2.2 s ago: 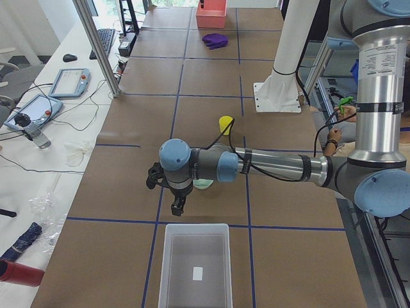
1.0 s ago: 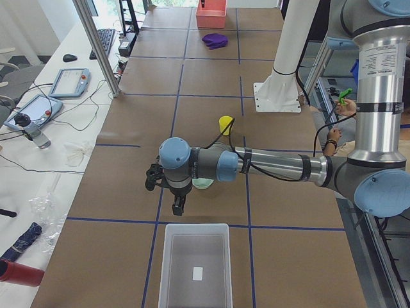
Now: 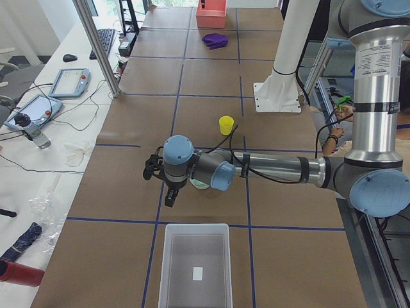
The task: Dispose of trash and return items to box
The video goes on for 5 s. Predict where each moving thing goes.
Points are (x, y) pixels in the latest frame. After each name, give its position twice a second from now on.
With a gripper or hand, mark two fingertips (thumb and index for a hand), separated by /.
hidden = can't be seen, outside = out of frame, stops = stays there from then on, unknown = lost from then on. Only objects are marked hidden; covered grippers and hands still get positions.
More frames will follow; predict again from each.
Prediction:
yellow cup: (226, 125) (226, 125) (226, 125) (226, 125) (226, 125) (226, 125) (226, 125) (220, 123) (210, 118) (200, 116) (194, 166)
green-handled tool: (343, 101) (348, 111) (350, 119) (348, 122) (351, 120) hidden hidden hidden hidden hidden hidden
person's left hand: (343, 130)/(340, 126) (348, 128)/(347, 124) (351, 127)/(353, 123) (352, 124)/(355, 121) (353, 121)/(354, 117) (352, 113)/(352, 109) (351, 104)/(351, 99) outside outside outside outside
person's right hand: (343, 106)/(337, 108) (348, 114)/(343, 116) (352, 120)/(347, 123) (353, 121)/(348, 123) (355, 118)/(351, 115) (355, 111)/(352, 108) (355, 104)/(352, 100) (353, 99)/(351, 96) (352, 97)/(349, 95) (350, 96)/(347, 94) outside
robot's left gripper: (171, 203)/(179, 182) (184, 167)/(189, 149) (205, 135)/(206, 120) (220, 129)/(221, 115) (224, 133)/(224, 119) (224, 135)/(225, 121) (225, 138)/(226, 126) (227, 134)/(227, 131) (220, 123)/(220, 122) (195, 130)/(195, 129) (183, 182)/(183, 181)

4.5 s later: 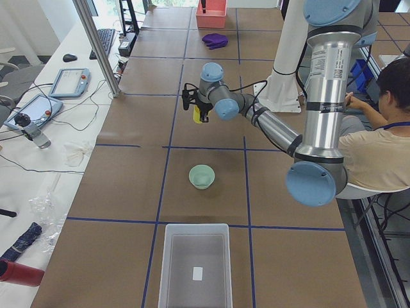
yellow cup: (201, 114) (194, 164) (188, 214) (183, 253) hidden hidden hidden hidden hidden hidden hidden
person's right hand: (350, 96)/(347, 94) outside outside outside outside outside (340, 90)/(336, 91) (338, 90)/(334, 92) (336, 91)/(332, 93) (337, 92)/(333, 94) (339, 93)/(335, 95)
robot's left gripper: (195, 128)/(195, 127) (183, 179)/(183, 178) (174, 247)/(175, 246) (177, 266)/(178, 265) (188, 270)/(188, 269) (194, 263)/(194, 262) (198, 259)/(198, 258) (200, 259)/(200, 259) (200, 260)/(200, 258) (197, 270)/(202, 248) (192, 263)/(200, 239)

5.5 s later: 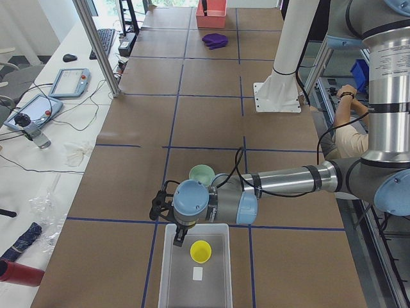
purple cloth: (215, 41) (215, 41) (215, 41) (215, 39) (214, 33) (213, 28) (212, 25) hidden hidden hidden (213, 8)
robot's left gripper: (181, 240)/(189, 216) (178, 220)/(183, 196) (177, 216)/(183, 192) (177, 215)/(183, 191) (178, 215)/(183, 190) (178, 212)/(184, 188) (181, 197)/(185, 175) (184, 193)/(188, 172) (185, 189)/(188, 169) (186, 188)/(189, 168) (193, 192)/(197, 173)
robot's right gripper: (206, 18)/(206, 14) (210, 26)/(209, 21) (210, 37)/(208, 32) (211, 42)/(210, 40) (210, 40)/(210, 40) (209, 24)/(209, 24) (208, 4)/(208, 4) outside outside outside outside

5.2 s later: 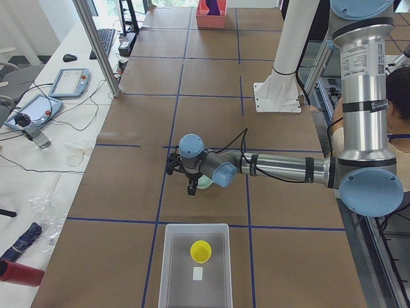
pale green bowl: (202, 176) (202, 176) (202, 176) (202, 176) (202, 176) (202, 176) (204, 172) (206, 168) (208, 171) (204, 215) (201, 250)
robot's left gripper: (194, 192)/(198, 174) (194, 192)/(198, 175) (194, 193)/(198, 175) (197, 195)/(201, 178) (202, 196)/(205, 179) (202, 200)/(205, 184) (203, 195)/(204, 191) (203, 183)/(203, 182) (202, 181)/(202, 180) (197, 226)/(198, 225) (191, 279)/(191, 278)
robot's right gripper: outside outside (208, 1)/outside (202, 6)/(200, 2) (200, 15)/(198, 11) (201, 18)/(199, 14) stops

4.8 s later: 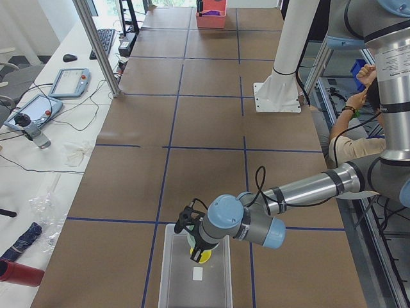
pale green bowl: (202, 237) (200, 263) (197, 289) (194, 295) stops
robot's left gripper: (195, 257)/(196, 257) (187, 295)/(187, 294) outside outside outside/(190, 307) outside/(193, 298) outside/(196, 292) outside/(190, 283) (173, 259)/(178, 232) (185, 209)/(188, 186) (198, 195)/(200, 174)

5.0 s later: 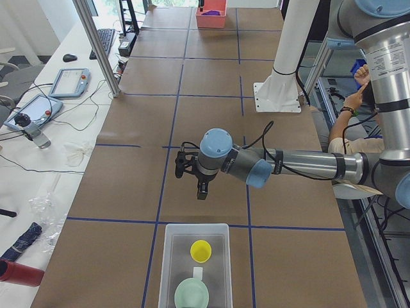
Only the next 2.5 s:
person's right hand: (366, 69)/(363, 66) (365, 62)/(359, 62) (363, 54)/(355, 57) (364, 58)/(355, 60) (365, 65)/(356, 66) (366, 72)/(357, 71)
robot's left gripper: (199, 195)/(201, 174) (205, 184)/(206, 163) (204, 188)/(208, 168) (204, 205)/(209, 183) (205, 203)/(210, 181) (209, 208)/(213, 186)

